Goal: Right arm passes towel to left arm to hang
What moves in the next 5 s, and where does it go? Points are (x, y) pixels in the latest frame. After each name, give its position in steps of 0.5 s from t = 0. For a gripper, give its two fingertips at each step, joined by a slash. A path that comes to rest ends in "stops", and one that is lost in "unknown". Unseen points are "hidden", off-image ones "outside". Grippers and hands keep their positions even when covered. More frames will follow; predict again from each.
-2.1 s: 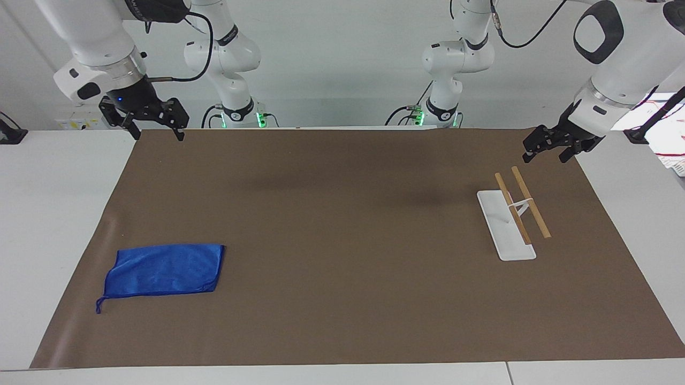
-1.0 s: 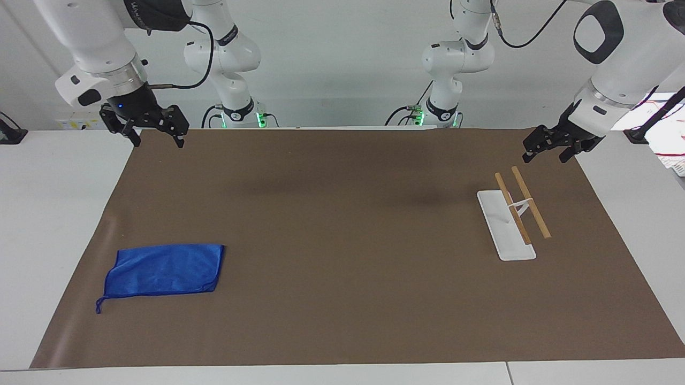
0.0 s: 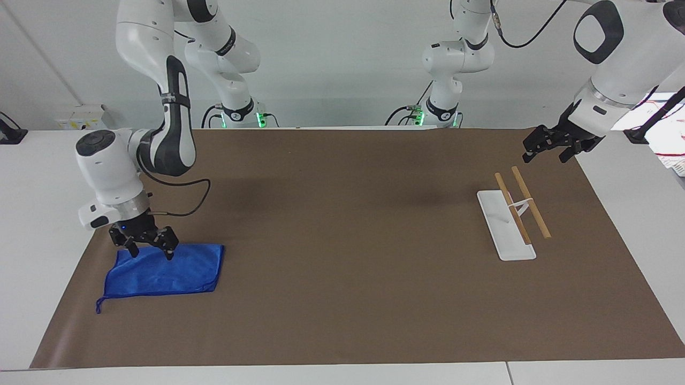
blue towel: (165, 269) (165, 269) (166, 269) (171, 268) (185, 249) (224, 213) (302, 188) (367, 169) (397, 157) (404, 156) (409, 154)
robot's left gripper: (527, 160)/(561, 159) (527, 160)/(561, 159) (527, 160)/(561, 159) (527, 160)/(561, 159) (527, 160)/(561, 159) (526, 160)/(560, 159) (523, 160)/(557, 160) (503, 169)/(533, 167) (467, 181)/(480, 176) (440, 169)/(443, 165) (423, 164)/(422, 154)
robot's right gripper: (137, 254)/(169, 257) (143, 272)/(174, 273) (142, 270)/(171, 269) (161, 270)/(164, 270) (164, 248)/(167, 248) (217, 203)/(219, 203) (297, 184)/(299, 183) (365, 161)/(366, 160) (390, 146)/(391, 145) (394, 144)/(395, 142) (401, 142)/(402, 141)

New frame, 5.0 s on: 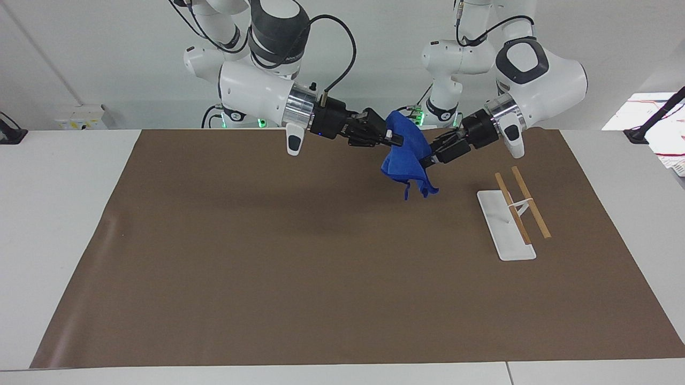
blue towel: (409, 154) (410, 155) (410, 155) (405, 169) (412, 191) (456, 193) (472, 196) (502, 194) (525, 197) (531, 198) (532, 202)
robot's left gripper: (423, 164)/(422, 154) (423, 167)/(420, 157) (424, 162)/(424, 161) (432, 161)/(432, 161) (449, 168)/(449, 168) (483, 173)/(483, 173) (495, 174)/(496, 173) (531, 174)/(531, 174) (563, 172)/(563, 172) (578, 173)/(579, 173) (576, 184)/(577, 184)
robot's right gripper: (401, 142)/(402, 141) (401, 143)/(403, 142) (401, 143)/(402, 142) (403, 147)/(404, 145) (365, 176)/(381, 164) (240, 221)/(272, 214) (158, 203)/(198, 203) (126, 133)/(165, 139) (124, 138)/(161, 144) (126, 138)/(163, 144) (137, 133)/(175, 139)

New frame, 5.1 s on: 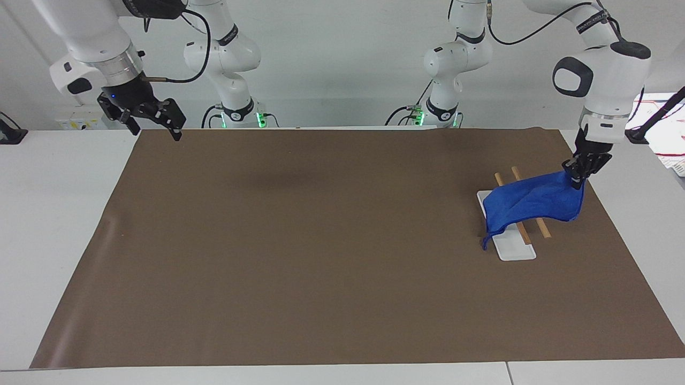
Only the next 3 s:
blue towel: (532, 202) (534, 203) (514, 209) stops
robot's left gripper: (577, 187)/(578, 187) (581, 193)/(582, 193) (576, 195)/(590, 191) (570, 185)/(600, 177) (541, 166)/(575, 163) (540, 145)/(577, 144) (535, 147)/(571, 146)

